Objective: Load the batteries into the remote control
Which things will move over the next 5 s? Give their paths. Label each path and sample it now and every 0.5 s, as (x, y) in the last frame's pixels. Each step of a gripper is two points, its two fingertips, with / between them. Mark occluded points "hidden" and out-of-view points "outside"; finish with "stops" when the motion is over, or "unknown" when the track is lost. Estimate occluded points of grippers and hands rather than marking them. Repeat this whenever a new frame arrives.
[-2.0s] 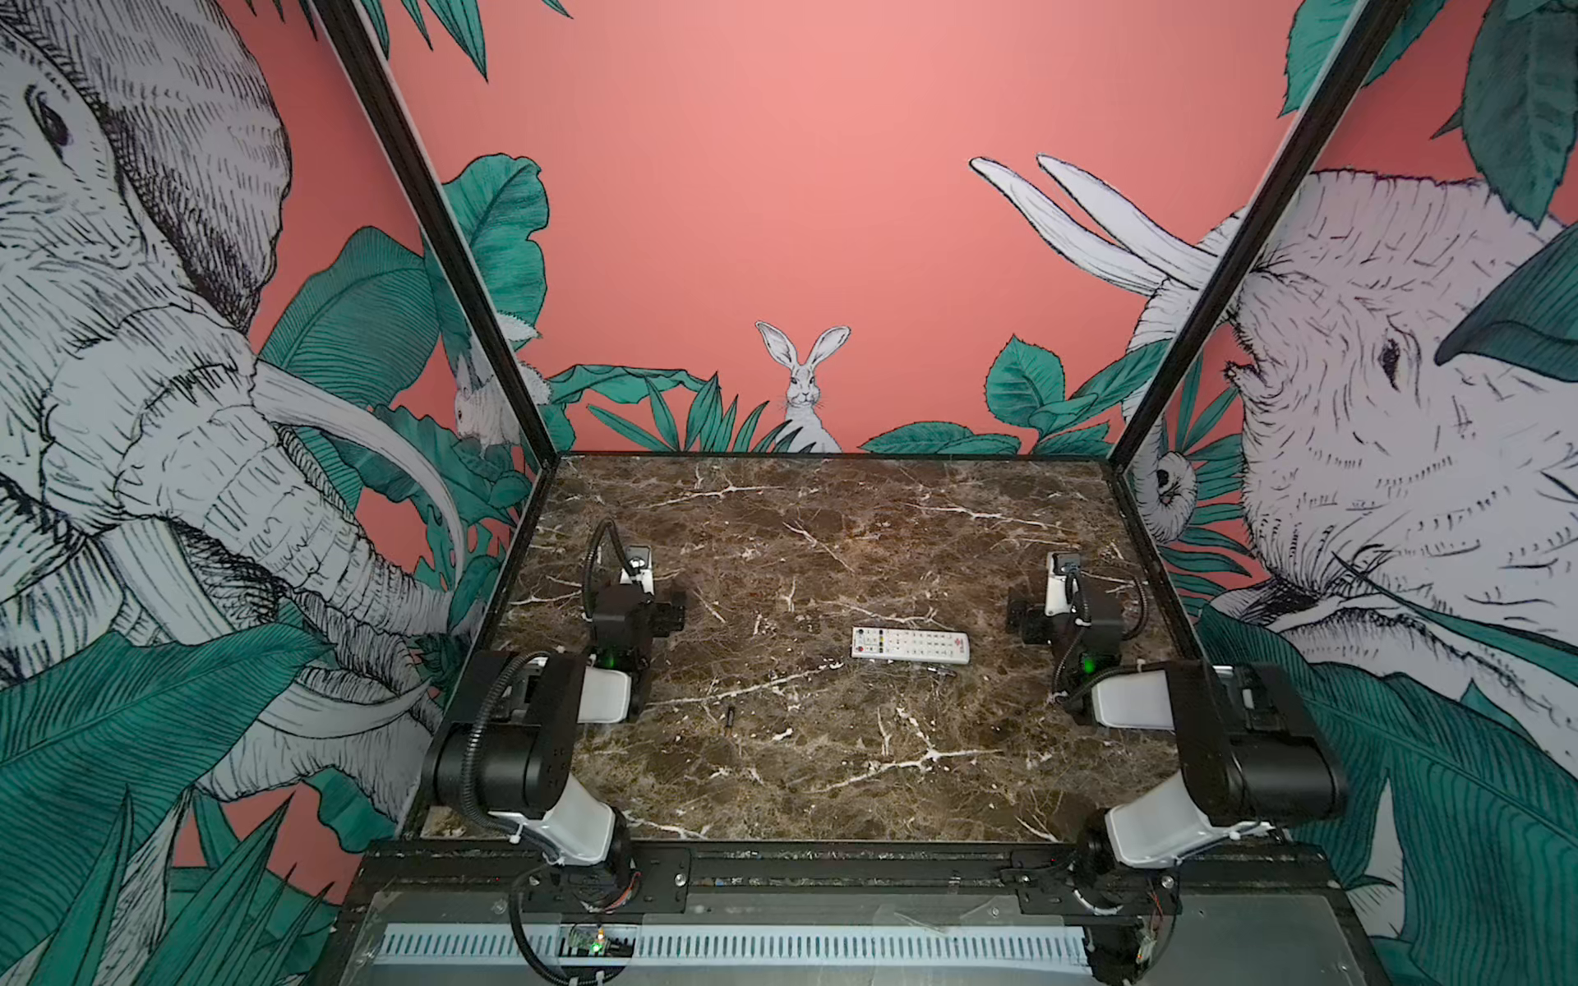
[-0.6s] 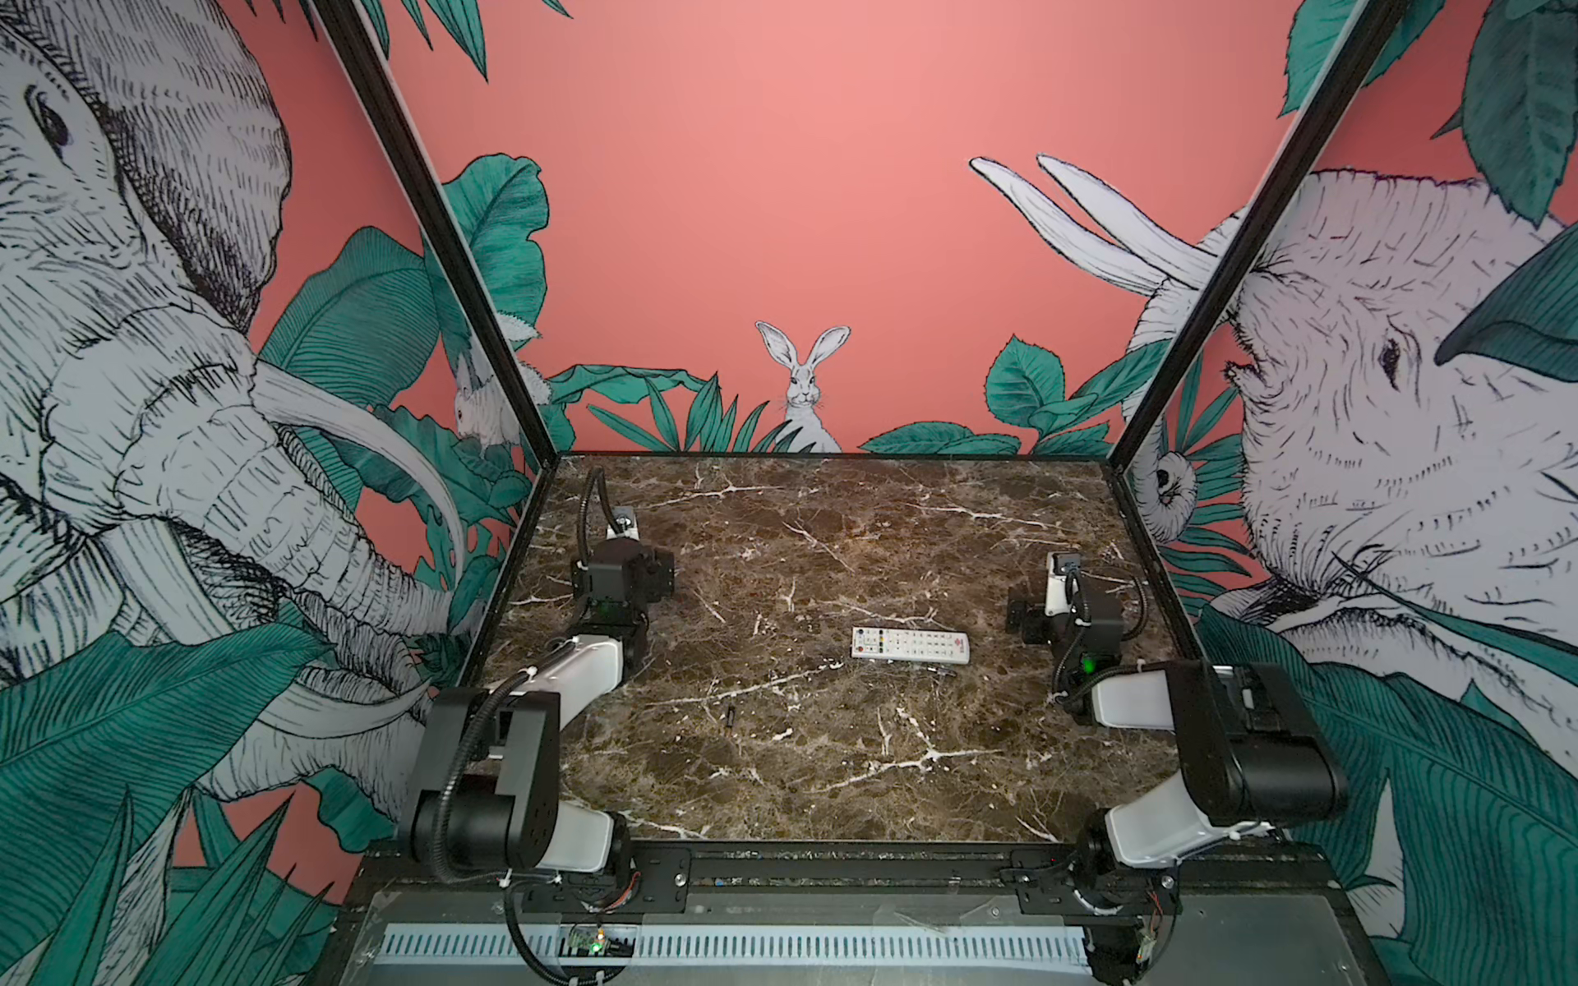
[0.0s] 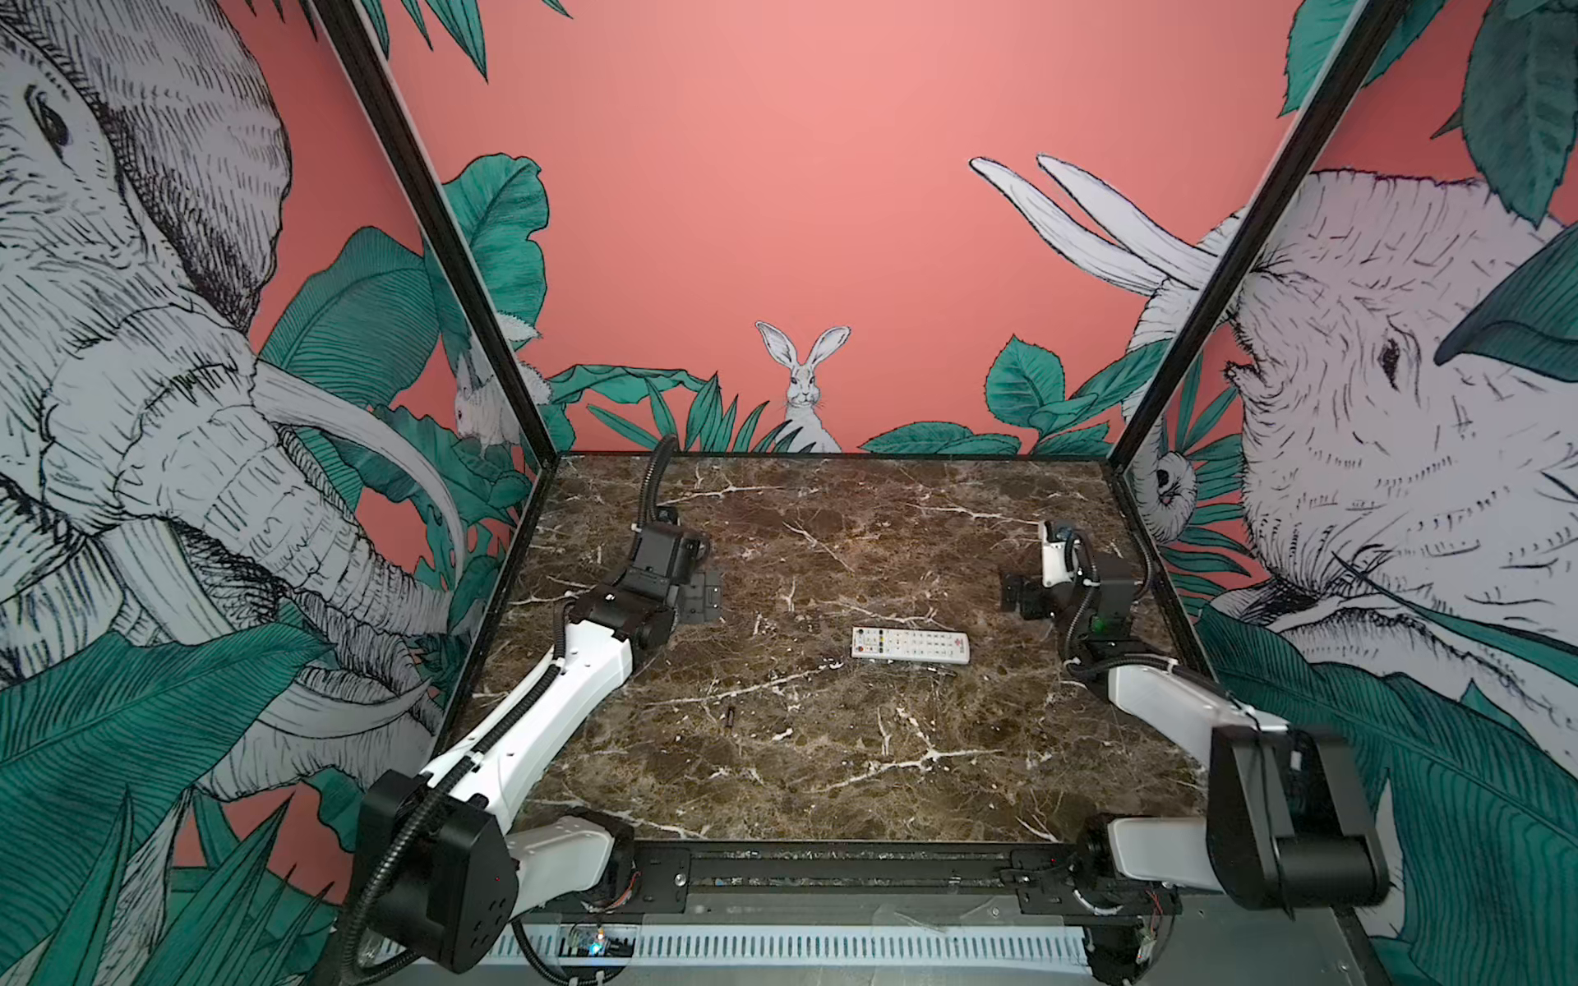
white remote control: (910, 646) (910, 646) (910, 646) (910, 646) (908, 641) (879, 611) (852, 616) (846, 646) (841, 646) (836, 625) (837, 590)
robot's left gripper: (639, 585)/(704, 583) (693, 596)/(752, 607) (690, 608)/(749, 624) (692, 606)/(751, 623) (695, 608)/(753, 623) (694, 613)/(752, 628) (690, 617)/(749, 631) (701, 618)/(758, 628) (713, 615)/(768, 622) (746, 611)/(791, 619) (796, 555)/(814, 587)
robot's right gripper: (999, 570)/(1056, 562) (909, 626)/(953, 591) (892, 669)/(925, 626) (909, 666)/(944, 623) (905, 665)/(935, 628) (877, 627)/(892, 607) (832, 621)/(853, 606) (825, 663)/(866, 650) (843, 677)/(869, 668) (829, 664)/(852, 652) (844, 638)/(858, 624)

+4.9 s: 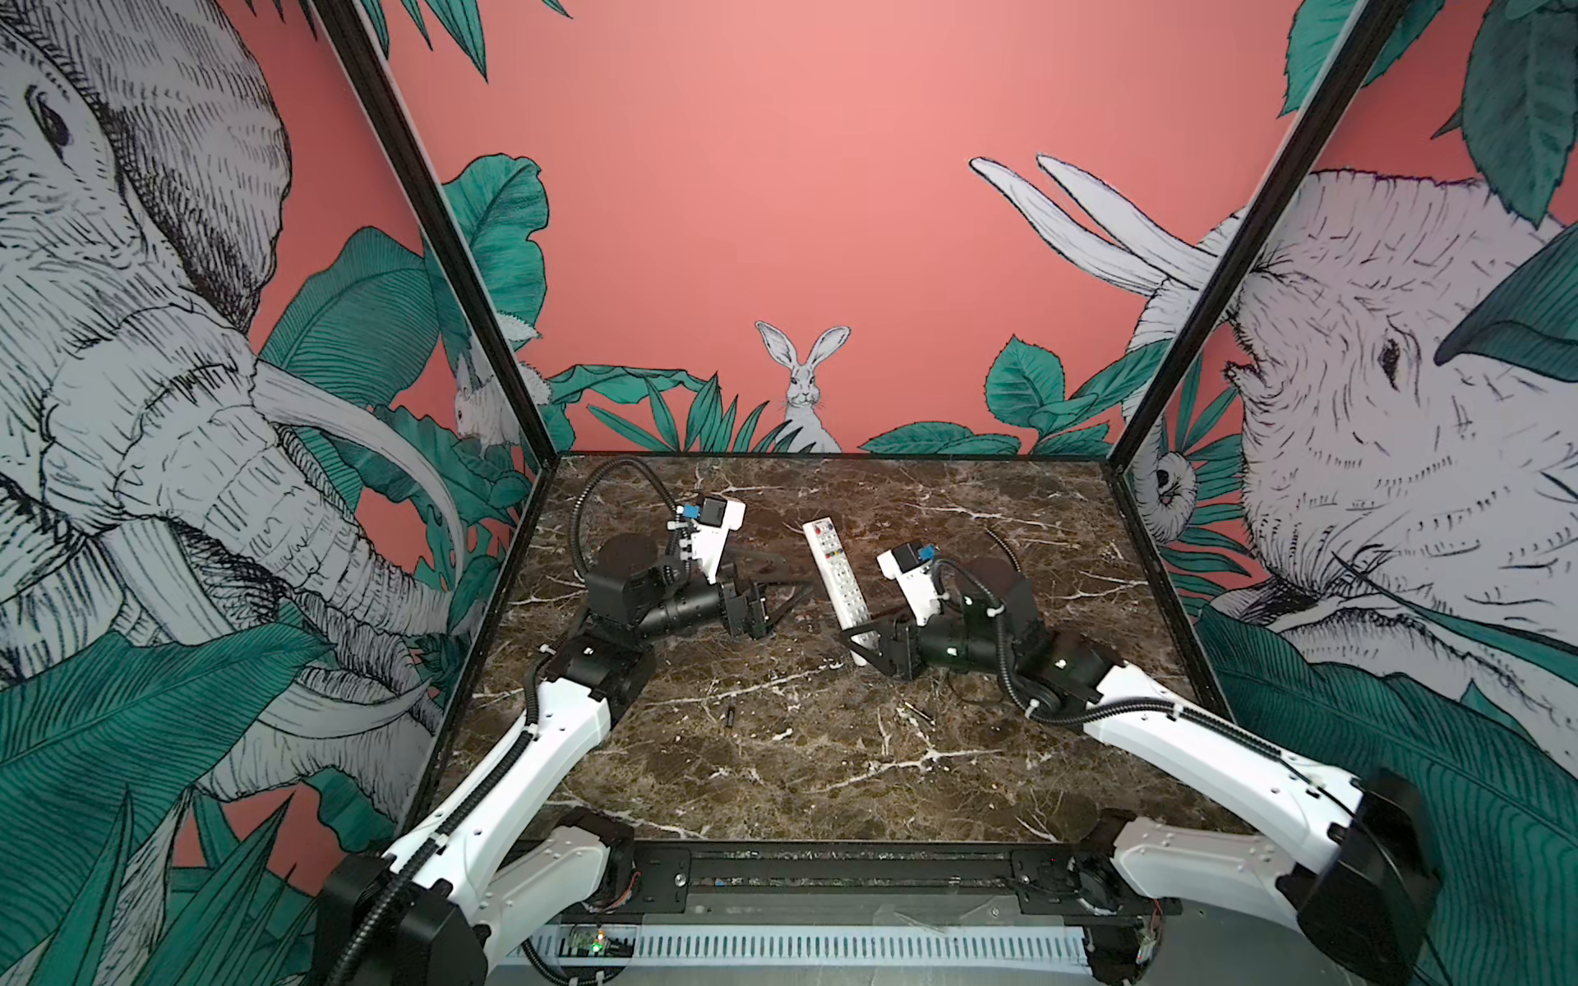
small white battery cover: hidden hidden hidden hidden (826, 634) (819, 641) (819, 637) (841, 636) (846, 661) stops
robot's left gripper: (783, 563)/(809, 589) (819, 542)/(822, 591) (836, 561)/(833, 591) (836, 554)/(841, 577) (819, 557)/(836, 565) (811, 567)/(829, 574) (810, 563)/(829, 570) (830, 567)/(845, 595) (840, 586)/(843, 607) stops
robot's right gripper: (841, 638)/(858, 626) (842, 646)/(846, 630) (836, 656)/(833, 637) (830, 661)/(838, 632) (832, 639)/(864, 608) (807, 624)/(826, 606) (805, 618)/(813, 611) (833, 616)/(836, 612) (841, 647)/(843, 641) stops

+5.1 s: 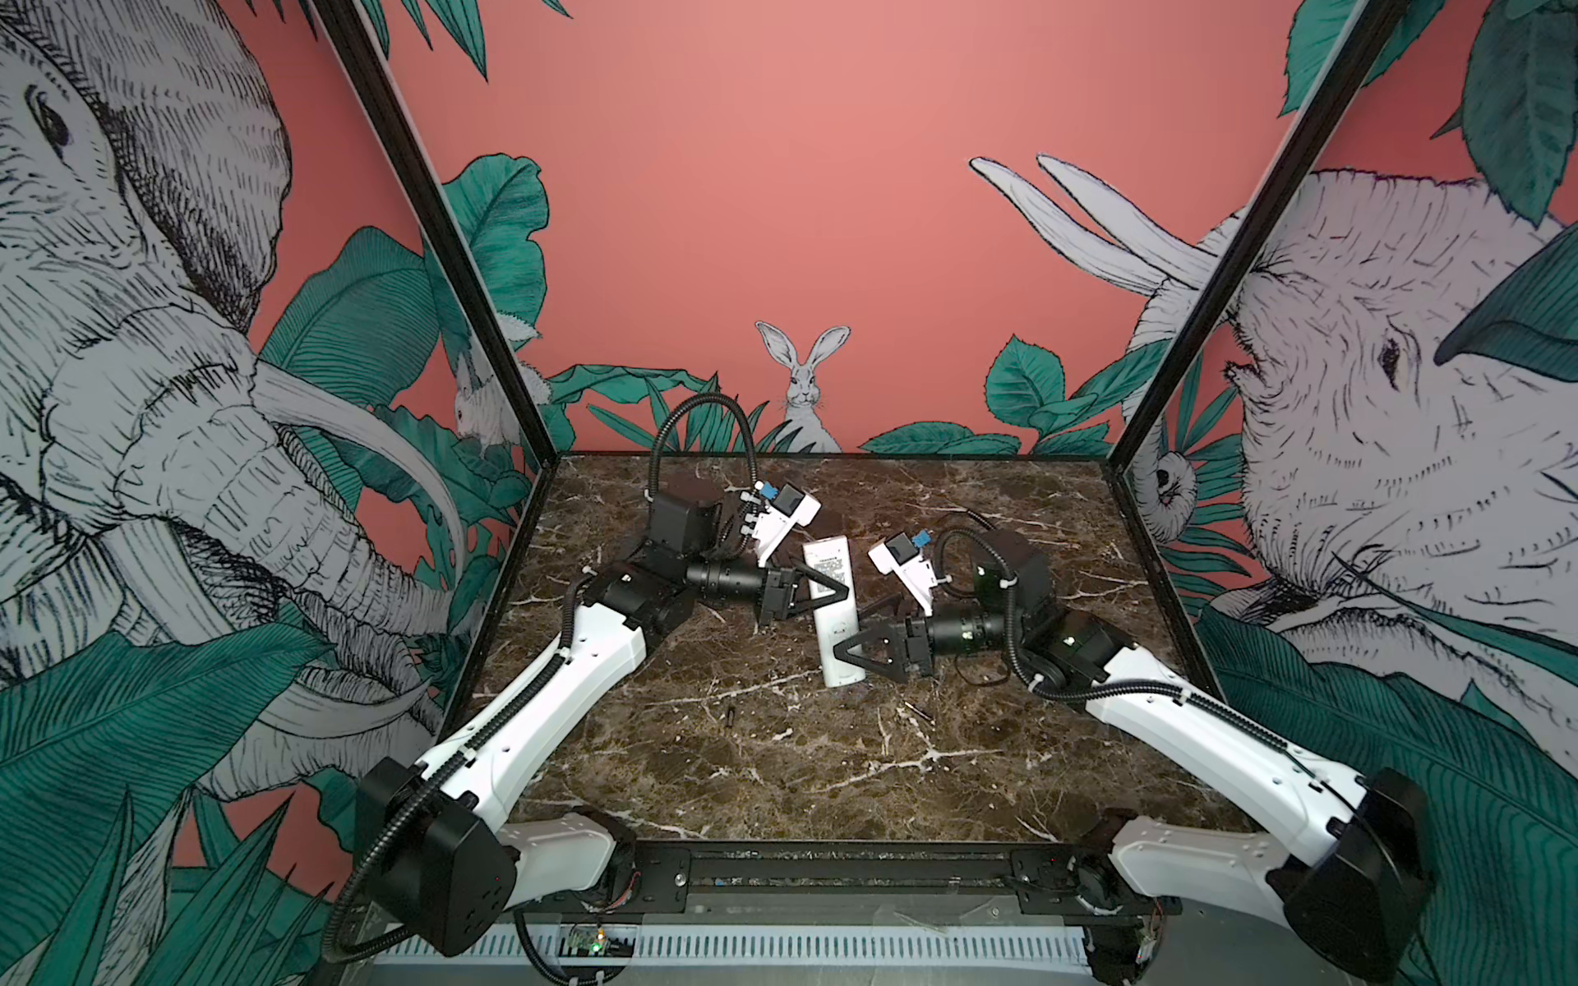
white remote control: (833, 611) (779, 626) (764, 631) (762, 641) (759, 641) (754, 636) (742, 631) (735, 629) (742, 630) stops
small white battery cover: (841, 658) (794, 661) (784, 661) (782, 668) (779, 668) (777, 663) (764, 657) (757, 653) (762, 656) stops
robot's left gripper: (840, 589)/(843, 595) (780, 607)/(787, 609) (760, 612)/(768, 612) (755, 624)/(763, 624) (752, 623)/(760, 623) (749, 622)/(756, 622) (737, 618)/(745, 617) (726, 615)/(734, 613) (733, 614)/(741, 614) (750, 618)/(759, 619) (750, 619)/(759, 620)
robot's right gripper: (835, 653)/(845, 629) (841, 646)/(882, 633) (801, 652)/(840, 653) (778, 645)/(812, 653) (776, 645)/(808, 655) (769, 641)/(798, 653) (755, 639)/(786, 650) (746, 637)/(783, 643) (751, 637)/(793, 632) (781, 670)/(824, 654) (798, 646)/(844, 641)

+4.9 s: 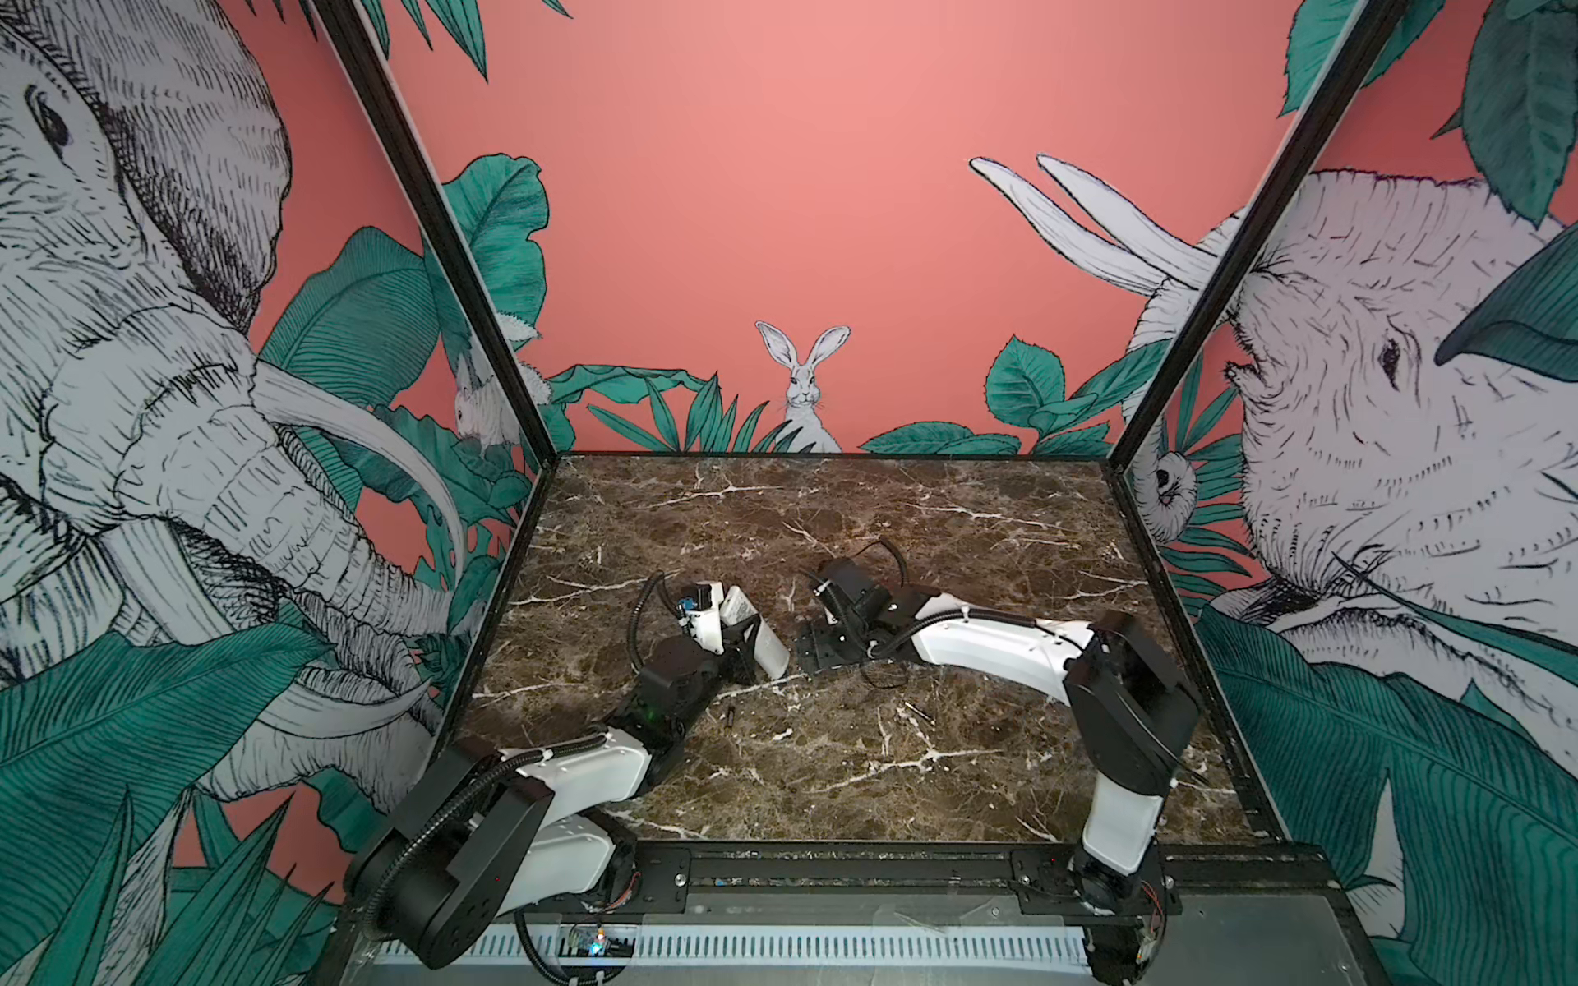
robot's right gripper: (798, 652)/(845, 643) (772, 640)/(806, 642) (761, 640)/(791, 646) (748, 634)/(777, 651) (740, 631)/(780, 646) (745, 630)/(799, 630) (761, 631)/(818, 618) (770, 633)/(827, 615) (774, 634)/(829, 612) (782, 638)/(838, 615) (790, 637)/(846, 617)

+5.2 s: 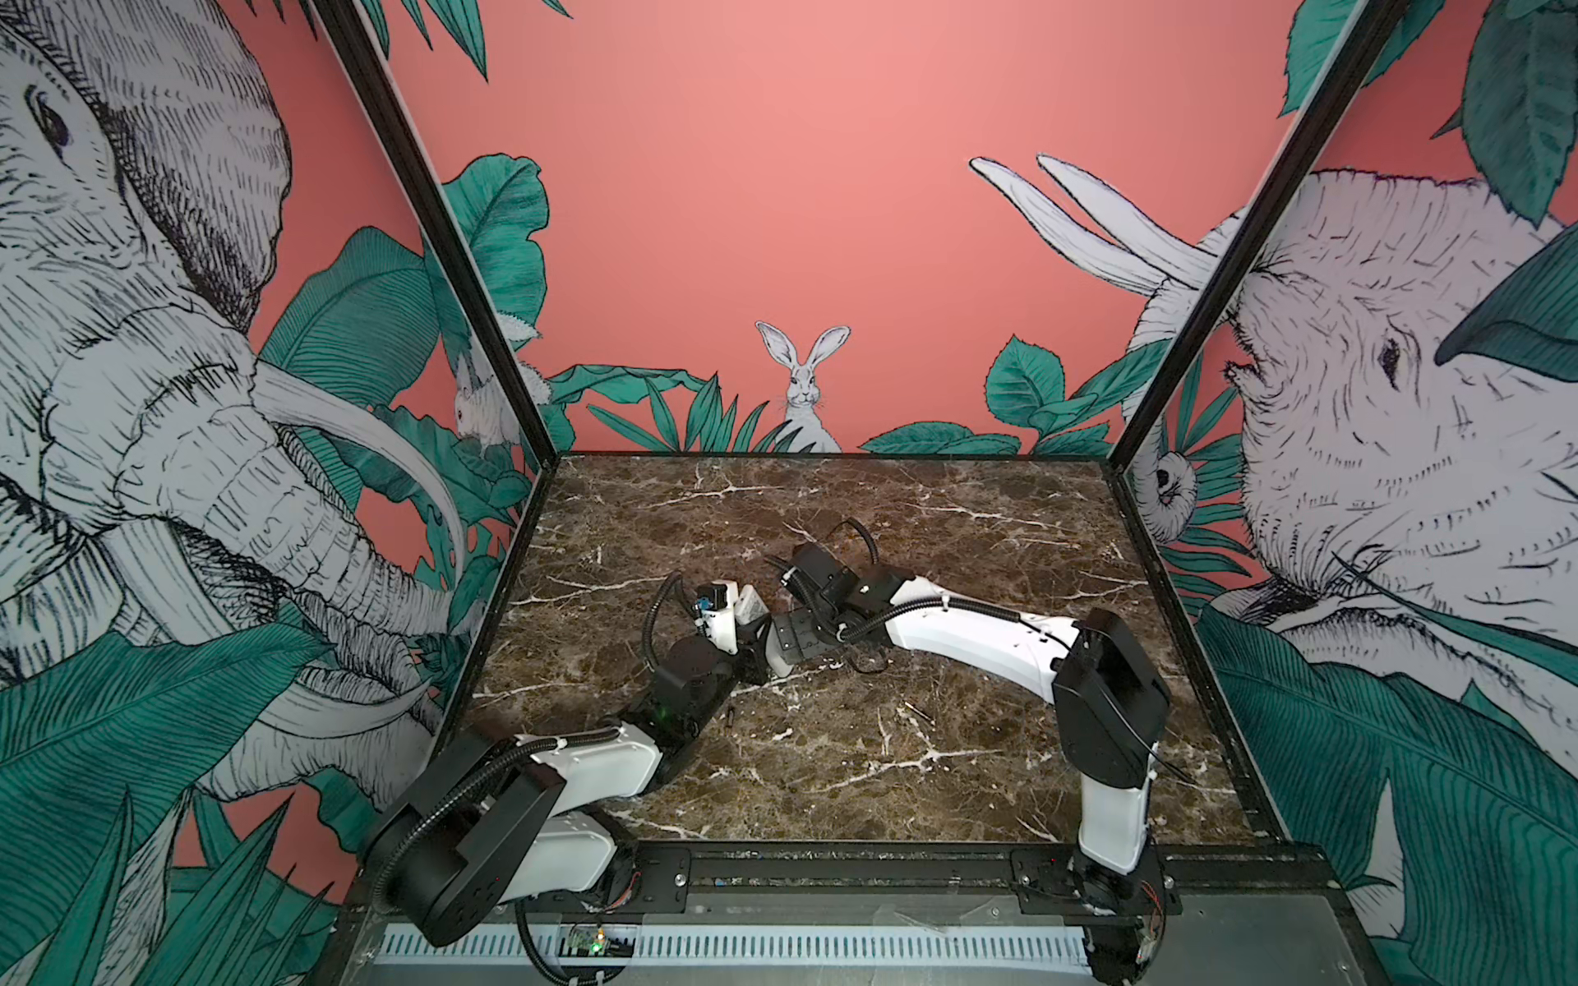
small white battery cover: (779, 661) (779, 661) (780, 663) (787, 666) (788, 667) (789, 668) (792, 669) (825, 677) (853, 682) stops
robot's left gripper: (762, 618)/(771, 619) (762, 618)/(771, 619) (763, 620)/(772, 622) (769, 624)/(778, 626) (775, 627)/(783, 630) (775, 627)/(783, 630) (775, 625)/(784, 628) (777, 624)/(785, 627) (770, 633)/(779, 636) (783, 642)/(791, 646) (789, 643)/(796, 648)
robot's right gripper: (788, 638)/(844, 618) (779, 636)/(834, 616) (788, 648)/(841, 624) (796, 679)/(832, 639) (782, 670)/(805, 640) (784, 665)/(798, 647) (787, 662)/(795, 651) (808, 640)/(816, 632) (872, 669)/(889, 655) (917, 720)/(939, 703) (919, 725)/(941, 709)

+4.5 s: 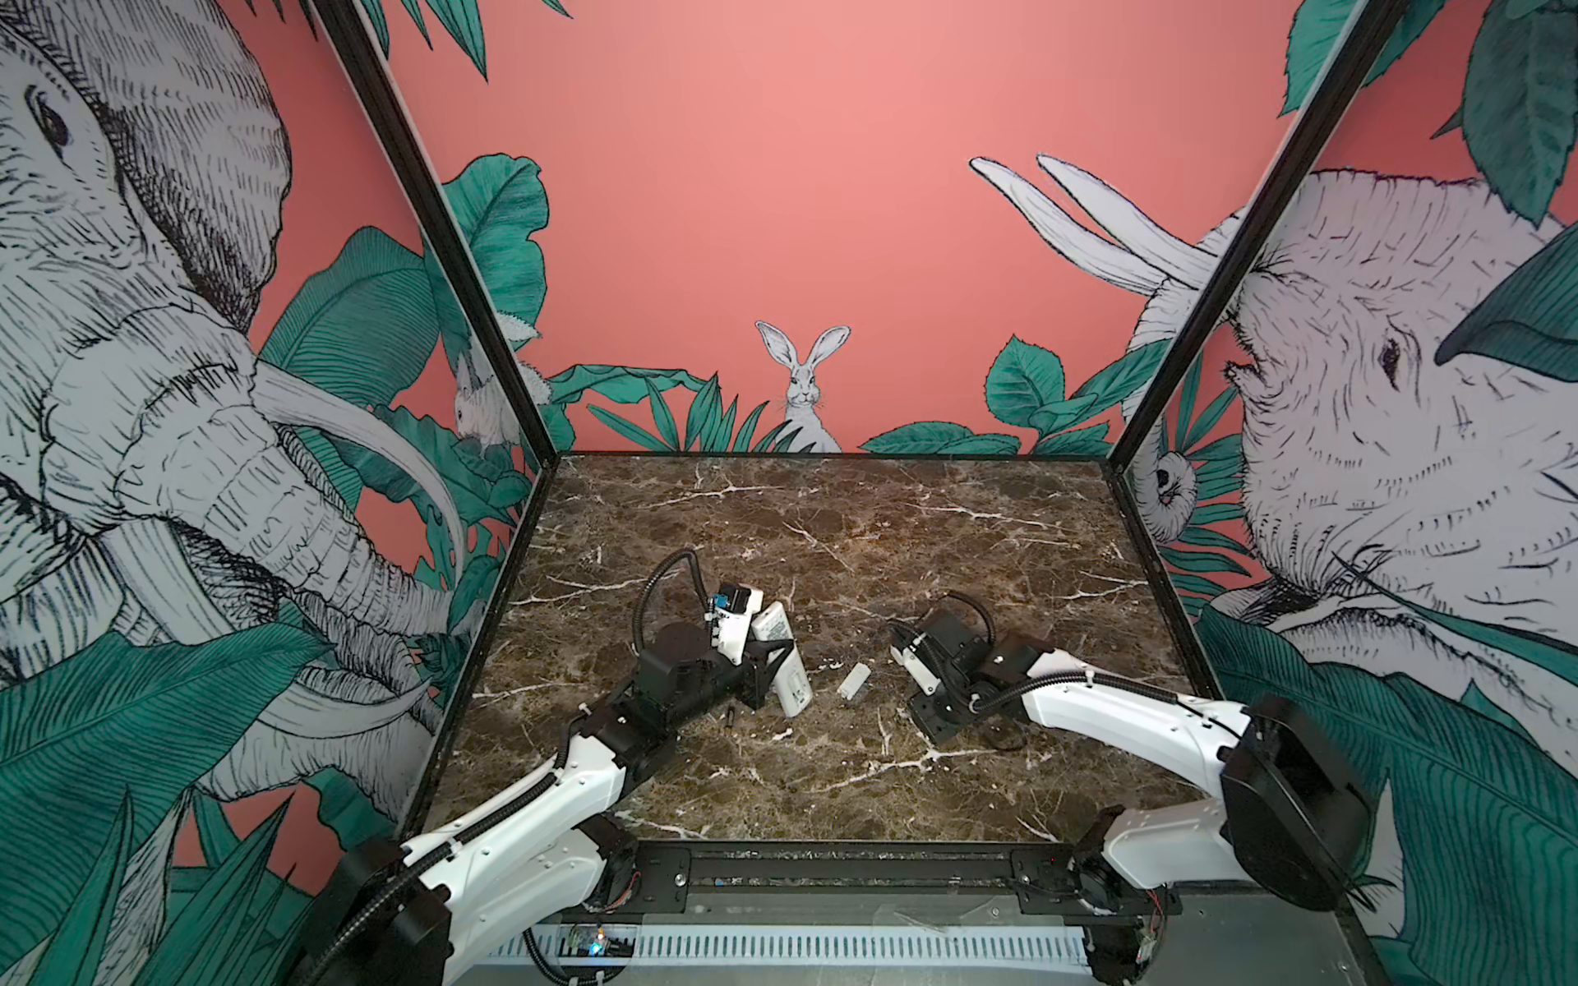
robot's right gripper: (918, 721)/(940, 705) (918, 725)/(940, 709) (916, 723)/(938, 707) (915, 723)/(928, 713) (911, 713)/(918, 710) (938, 696)/(942, 695) (960, 693)/(963, 695) (952, 680)/(963, 689) (946, 635)/(1000, 638) (935, 665)/(974, 626) (964, 701)/(974, 642)

